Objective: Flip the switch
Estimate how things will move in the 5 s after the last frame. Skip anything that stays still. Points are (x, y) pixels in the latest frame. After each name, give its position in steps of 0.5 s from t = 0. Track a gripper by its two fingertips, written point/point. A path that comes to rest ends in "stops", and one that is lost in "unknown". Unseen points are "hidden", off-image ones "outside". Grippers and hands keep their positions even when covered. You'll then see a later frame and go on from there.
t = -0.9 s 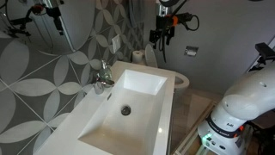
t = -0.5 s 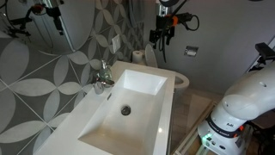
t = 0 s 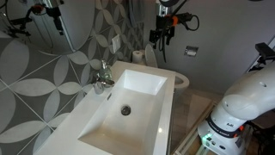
gripper: (167, 45)/(155, 48) (162, 44)/(151, 48) (145, 44)/(136, 48) (135, 42)/(131, 44) (124, 41)/(124, 41) (121, 41)/(120, 41) (120, 41)/(120, 41) (130, 42)/(129, 43) (146, 34)/(139, 36) (156, 30)/(145, 32) unknown

